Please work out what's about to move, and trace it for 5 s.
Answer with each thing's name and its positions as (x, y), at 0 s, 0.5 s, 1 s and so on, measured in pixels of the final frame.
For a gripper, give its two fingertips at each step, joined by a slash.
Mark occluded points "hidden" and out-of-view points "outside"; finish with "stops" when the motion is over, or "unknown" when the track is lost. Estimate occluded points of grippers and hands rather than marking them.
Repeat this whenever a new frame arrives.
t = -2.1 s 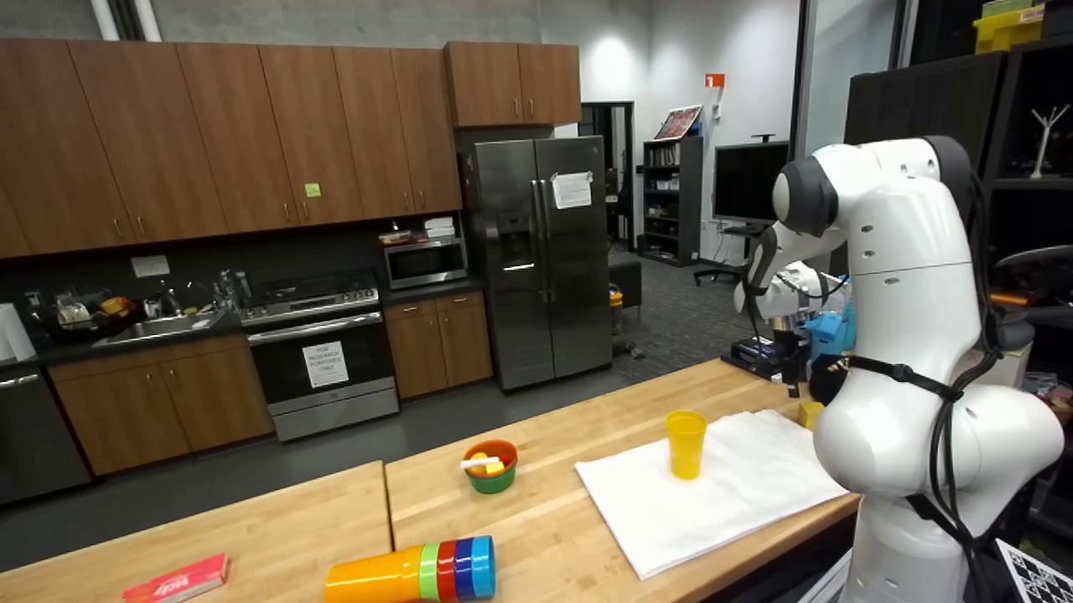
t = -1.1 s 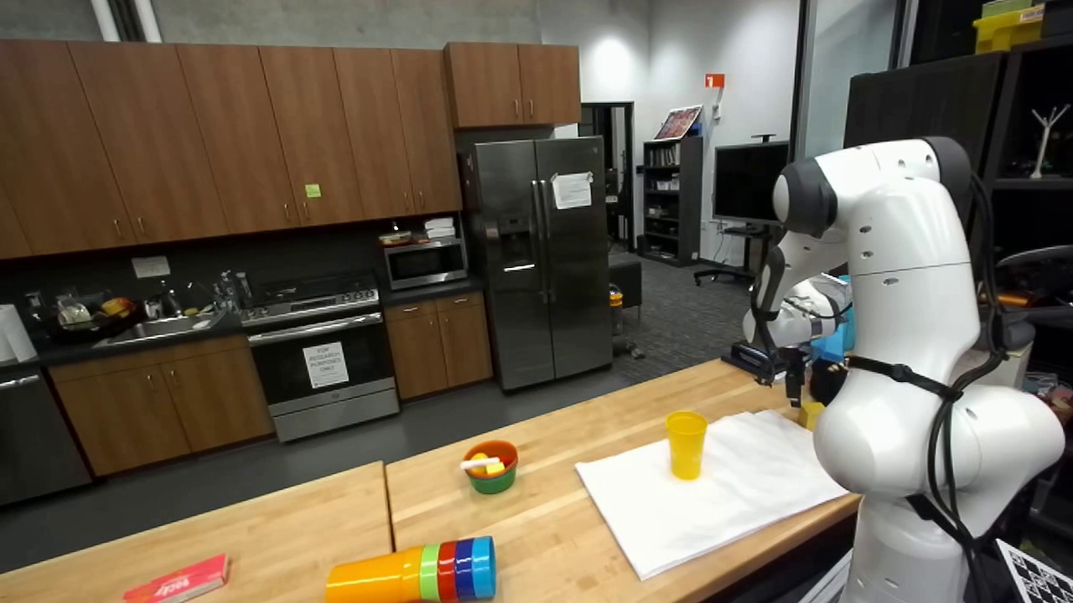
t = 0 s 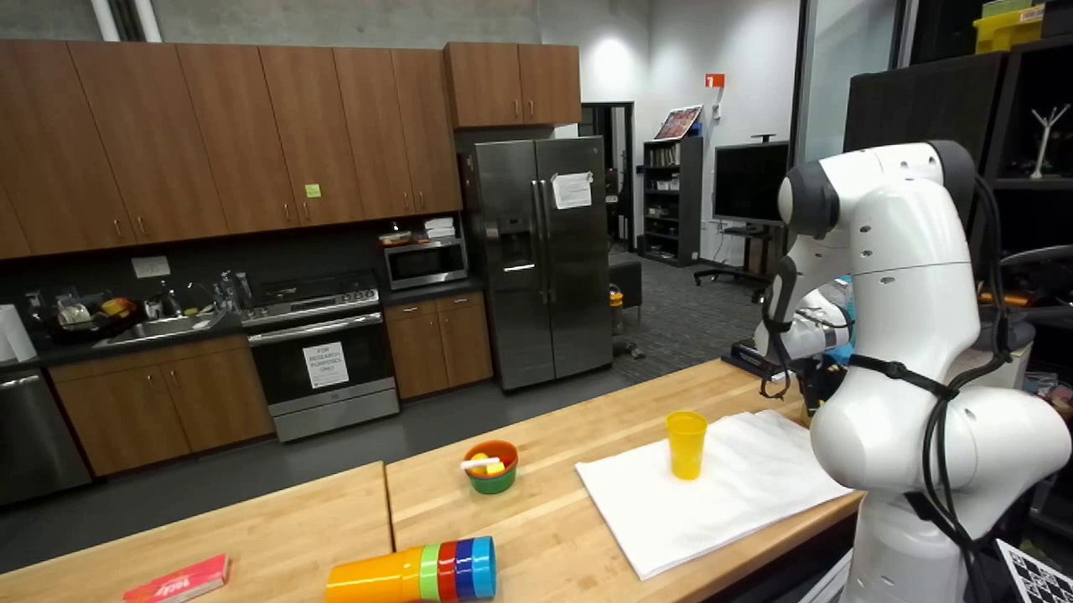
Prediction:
yellow block: (813, 415) (813, 415) (813, 415) (811, 416) (805, 406) (792, 379) (778, 361) (770, 362) (757, 368) (735, 362) (725, 362)
gripper: (805, 393)/(813, 415) (815, 400)/(829, 420) (818, 403)/(830, 420) (820, 406)/(830, 419) (817, 397)/(825, 411) (804, 368)/(809, 383) (784, 346)/(790, 363) (777, 346)/(789, 363) (758, 361)/(775, 379) (733, 347)/(750, 364) (723, 345)/(740, 362)

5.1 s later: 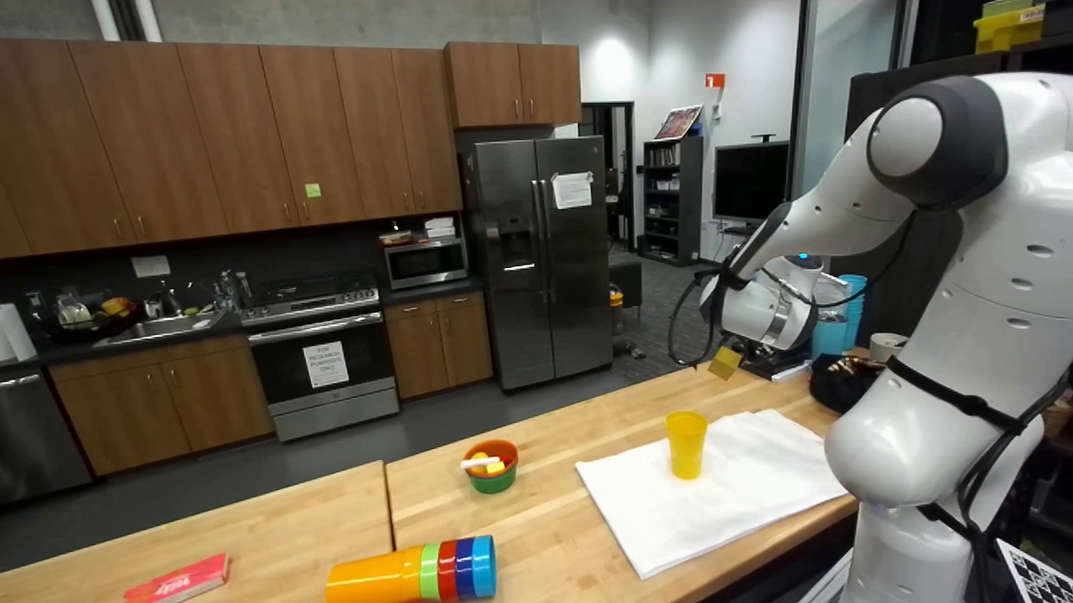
yellow block: (724, 362) (771, 408) (784, 437) (777, 443) stops
gripper: (722, 347)/(740, 363) (755, 389)/(774, 405) (785, 425)/(805, 441) (773, 428)/(793, 445) (768, 424)/(795, 447) (769, 411)/(801, 434) (770, 390)/(808, 406) (793, 364)/(831, 382) (806, 343)/(842, 364) (803, 345)/(838, 367) (816, 364)/(846, 386)

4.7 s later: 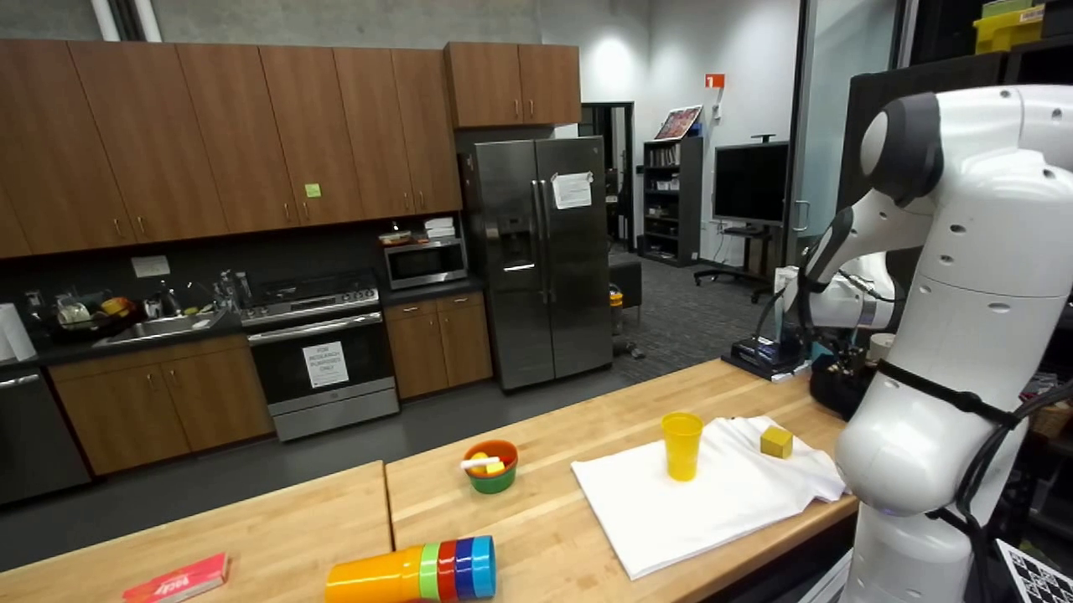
gripper: (807, 354)/(840, 376) (827, 366)/(854, 388) (842, 362)/(855, 380) (845, 361)/(856, 378) (866, 376)/(867, 388) (883, 379)/(864, 383) (871, 392)/(838, 380) (833, 397)/(801, 374) (812, 393)/(782, 380) (801, 384)/(770, 375) (798, 382)/(768, 373)

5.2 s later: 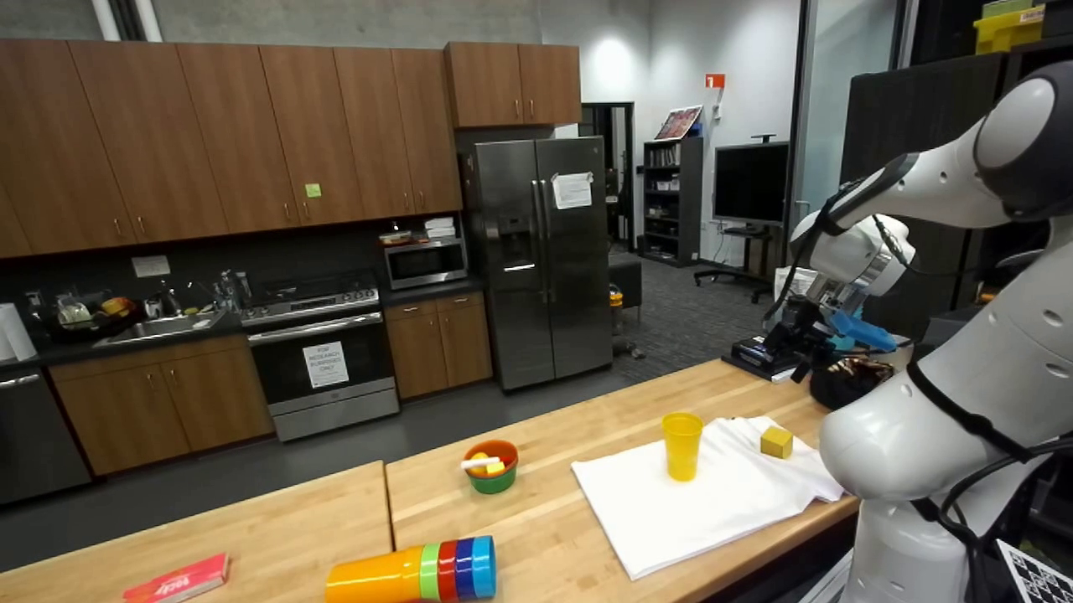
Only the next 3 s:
gripper: (792, 382)/(763, 373) (766, 348)/(741, 342) (764, 314)/(744, 322) (743, 287)/(729, 305) (727, 283)/(712, 307) (723, 303)/(706, 329) (744, 338)/(721, 358)

